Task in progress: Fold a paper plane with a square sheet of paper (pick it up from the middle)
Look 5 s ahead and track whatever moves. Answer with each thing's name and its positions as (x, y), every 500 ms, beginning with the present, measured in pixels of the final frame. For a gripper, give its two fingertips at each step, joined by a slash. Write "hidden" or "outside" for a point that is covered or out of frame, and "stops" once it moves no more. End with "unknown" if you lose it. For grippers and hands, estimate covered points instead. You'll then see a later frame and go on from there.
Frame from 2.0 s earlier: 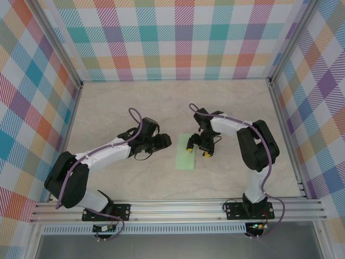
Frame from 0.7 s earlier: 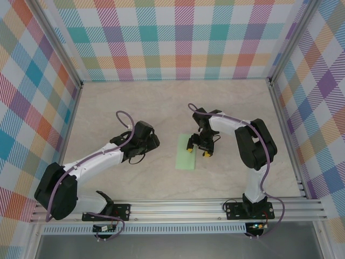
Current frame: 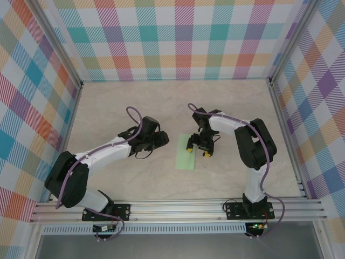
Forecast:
robot's left gripper: (158, 143)/(166, 140) (158, 143)/(166, 139) (171, 141)/(171, 141) (182, 146)/(182, 146) stops
robot's right gripper: (191, 152)/(204, 155) (191, 151)/(204, 155) (191, 152)/(204, 156) (191, 152)/(204, 156) (191, 152)/(204, 156) (192, 147)/(205, 151) (192, 146)/(192, 146) (191, 150)/(191, 150) (193, 155)/(193, 155) (192, 154)/(192, 154) (192, 159)/(192, 159)

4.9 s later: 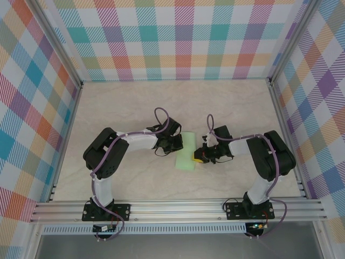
robot's right gripper: (192, 159)/(192, 159) (192, 158)/(192, 158) (193, 165)/(193, 165) (191, 167)/(191, 167) (191, 168)/(191, 168) (192, 169)/(192, 169) (191, 153)/(191, 153) (192, 155)/(192, 155) (194, 149)/(194, 149) (194, 142)/(194, 142) (194, 143)/(194, 143)

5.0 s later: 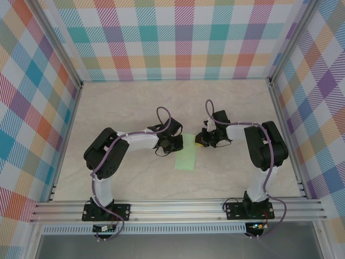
robot's right gripper: (194, 143)/(194, 143) (194, 136)/(194, 136) (195, 135)/(195, 135) (195, 136)/(195, 136) (195, 134)/(195, 134) (196, 136)/(196, 136) (195, 138)/(195, 138) (195, 144)/(195, 144) (192, 153)/(192, 153) (193, 156)/(193, 156) (192, 164)/(192, 164)

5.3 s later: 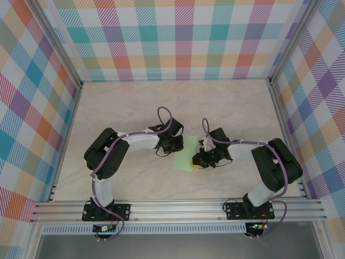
robot's left gripper: (180, 149)/(180, 149) (180, 149)/(180, 149) (180, 149)/(180, 149) (171, 145)/(175, 144) (167, 148)/(171, 146) (167, 149)/(172, 147) (166, 150)/(171, 149) (170, 151)/(176, 149) (171, 151)/(177, 149) (172, 151)/(178, 149) (174, 152)/(179, 150)
robot's right gripper: (191, 165)/(191, 165) (190, 169)/(190, 169) (192, 171)/(192, 171) (199, 152)/(200, 153) (202, 145)/(205, 146) (199, 141)/(203, 143) (201, 142)/(209, 145) (192, 155)/(197, 157) (189, 152)/(194, 154) stops

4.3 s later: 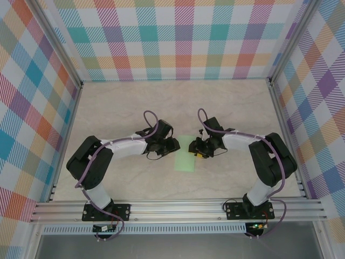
robot's left gripper: (172, 150)/(177, 148) (172, 152)/(178, 149) (175, 153)/(180, 150) (176, 152)/(182, 150) (179, 150)/(185, 147) (181, 147)/(187, 143) (182, 145)/(188, 141) (180, 148)/(185, 145) (179, 150)/(184, 146) stops
robot's right gripper: (190, 152)/(195, 154) (190, 153)/(195, 156) (190, 153)/(195, 155) (190, 153)/(195, 156) (190, 153)/(195, 156) (190, 153)/(195, 156) (190, 152)/(196, 155) (192, 149)/(200, 153) (190, 156)/(199, 157) (188, 164)/(197, 162) (178, 171)/(187, 164)

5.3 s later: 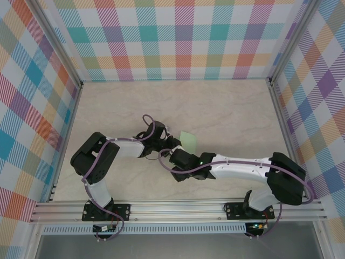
robot's left gripper: (181, 149)/(183, 148) (181, 149)/(183, 148) (181, 149)/(182, 148) (181, 149)/(182, 148) (182, 148)/(183, 147) (181, 149)/(182, 148) (169, 146)/(175, 142) (172, 151)/(176, 149) (176, 154)/(179, 153) (179, 153)/(182, 152) (179, 154)/(182, 153)
robot's right gripper: (176, 172)/(186, 165) (174, 171)/(183, 164) (178, 167)/(183, 163) (173, 171)/(184, 163) (176, 169)/(185, 163) (179, 165)/(181, 163) (184, 163)/(186, 162) (189, 157)/(190, 157) (193, 158)/(194, 158) stops

